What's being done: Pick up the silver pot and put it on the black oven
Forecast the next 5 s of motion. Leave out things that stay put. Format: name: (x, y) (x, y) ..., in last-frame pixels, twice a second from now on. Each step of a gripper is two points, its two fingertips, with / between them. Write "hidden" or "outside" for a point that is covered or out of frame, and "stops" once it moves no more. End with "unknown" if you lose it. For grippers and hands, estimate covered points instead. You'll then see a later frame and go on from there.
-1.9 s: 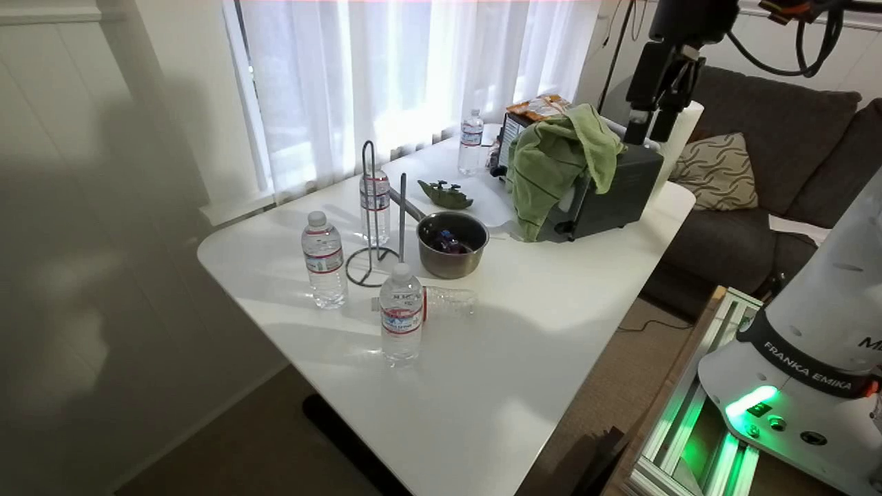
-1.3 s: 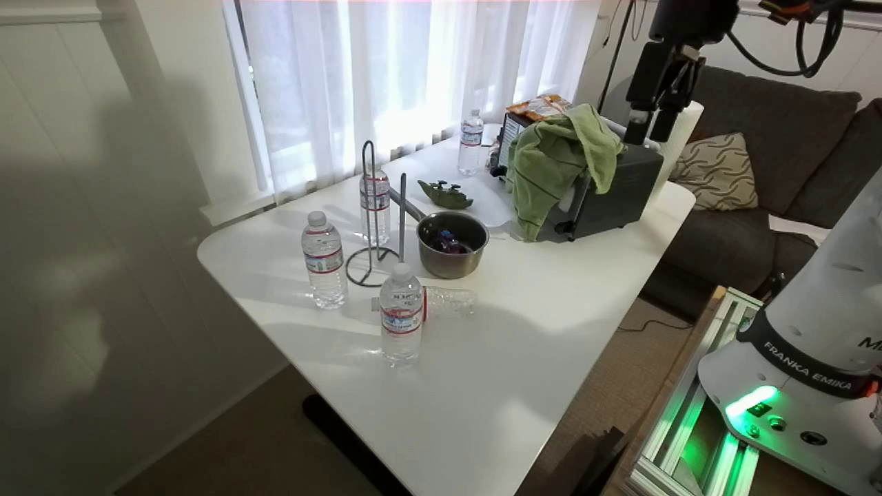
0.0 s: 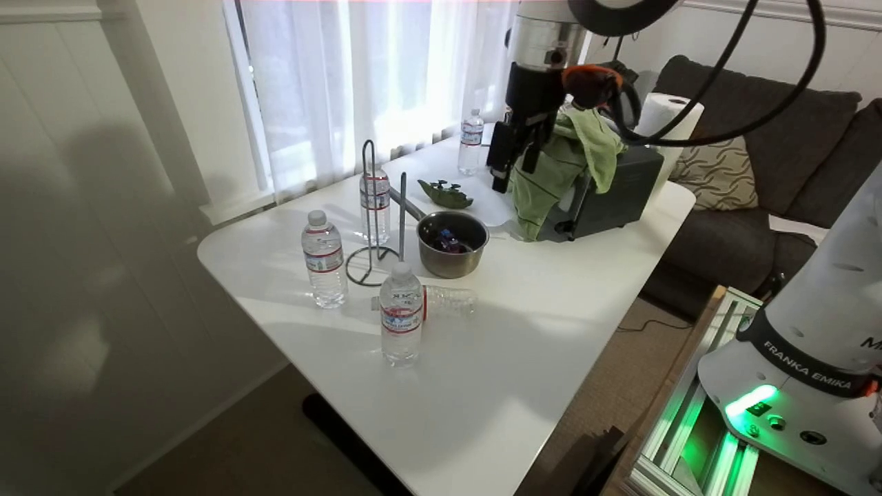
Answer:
silver pot: (449, 241) (449, 241) (449, 241) (449, 241) (449, 241) (449, 241) (449, 241) (450, 240) (451, 233) (453, 220) (474, 193)
gripper: (527, 171)/(500, 190) (476, 199)/(449, 219) (461, 217)/(436, 239) (460, 217)/(435, 238) (455, 231)/(430, 253) (444, 240)/(425, 256) (438, 249)/(428, 258) (440, 257)/(431, 265) (437, 256)/(436, 257) (439, 242)/(438, 243) (449, 220)/(448, 221)

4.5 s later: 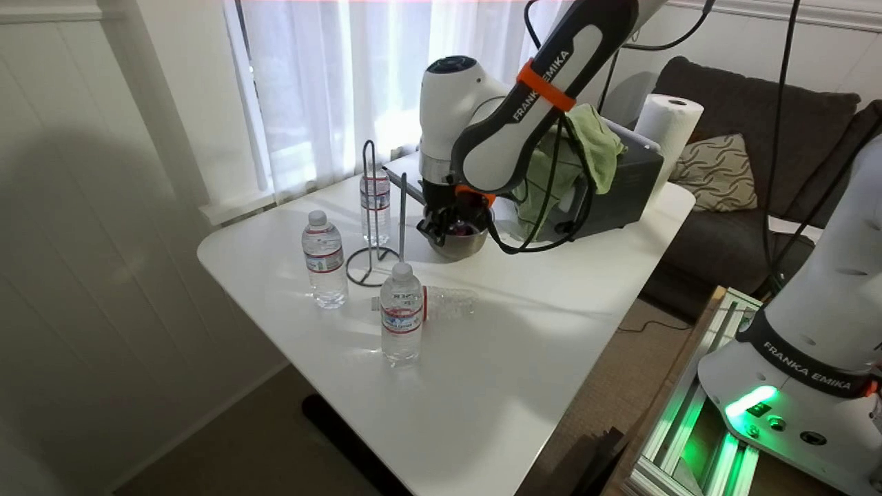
silver pot: (452, 222) (472, 195) (492, 168) (514, 141) (555, 109) (593, 86) (622, 86) (636, 91) (626, 100) (617, 108) (609, 114)
gripper: (439, 243)/(438, 245) (447, 221)/(446, 223) (465, 193)/(464, 195) (501, 159)/(500, 160) (548, 116)/(547, 117) (580, 96)/(579, 96) (607, 93)/(606, 93) (623, 94)/(622, 94) (613, 102)/(612, 102) (598, 114)/(597, 115) (590, 120)/(589, 120)

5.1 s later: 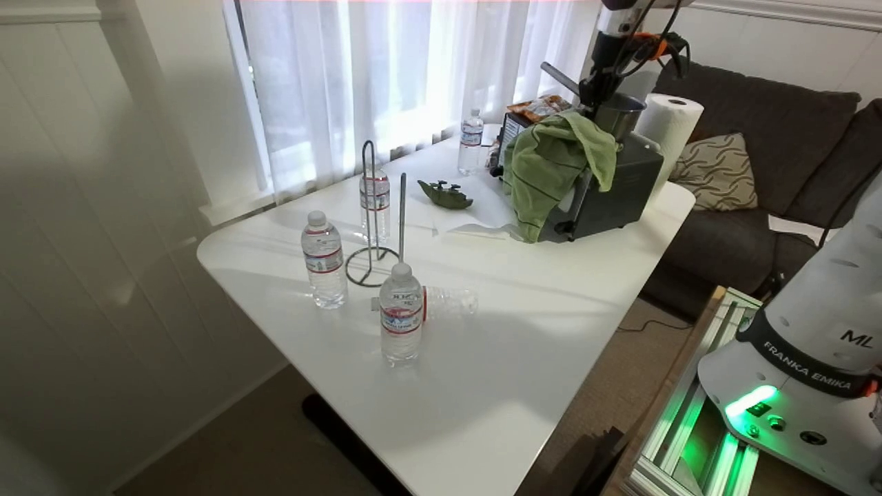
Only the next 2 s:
green towel: (554, 164) (548, 167) (521, 197) (490, 228) (488, 240)
gripper: (590, 119)/(589, 120) (595, 104)/(582, 109) (600, 87)/(578, 95) (598, 87)/(575, 96) (585, 103)/(563, 114)

